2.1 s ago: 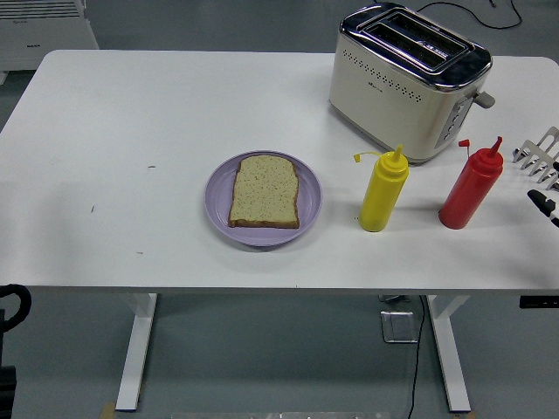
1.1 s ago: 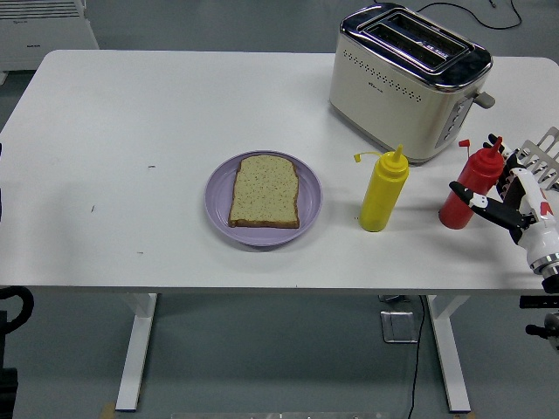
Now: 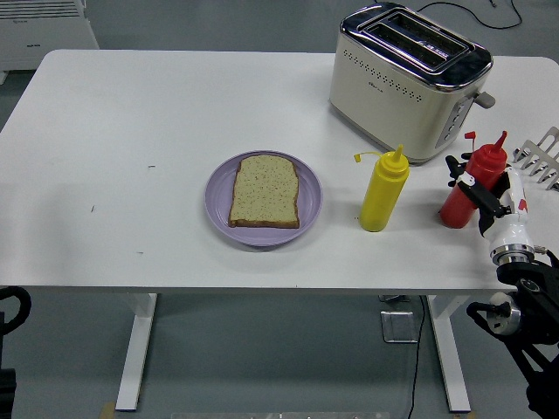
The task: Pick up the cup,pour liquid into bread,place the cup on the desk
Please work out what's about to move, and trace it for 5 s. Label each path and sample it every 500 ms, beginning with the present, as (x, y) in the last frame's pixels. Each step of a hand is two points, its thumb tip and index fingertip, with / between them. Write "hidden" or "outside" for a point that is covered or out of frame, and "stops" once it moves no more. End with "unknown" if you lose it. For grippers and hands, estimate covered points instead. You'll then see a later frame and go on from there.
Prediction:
red squeeze bottle: (474, 184) (488, 182) (512, 117) (482, 51) (381, 53) (398, 39) (358, 63) (365, 47) hidden hidden (557, 100)
right robot hand: (448, 158)/(463, 155) (467, 149)/(480, 157) (485, 82)/(499, 93) (441, 37)/(455, 29) (333, 83)/(342, 28) (367, 75)/(358, 31) (334, 102)/(318, 59) (336, 85)/(325, 40) (365, 42)/(357, 25) (445, 17)/(445, 19) (530, 42)/(540, 50)

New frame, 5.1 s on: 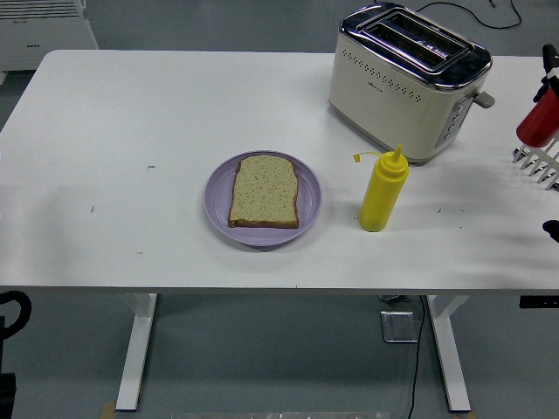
red squeeze bottle: (557, 100) (541, 142) (510, 164) (496, 176) (492, 181) stops
right robot hand: (548, 47)/(557, 56) (530, 94)/(538, 104) (488, 130)/(497, 137) (478, 143)/(488, 141) (484, 145)/(509, 125) (512, 122)/(544, 95) (547, 86)/(557, 70) outside outside outside outside

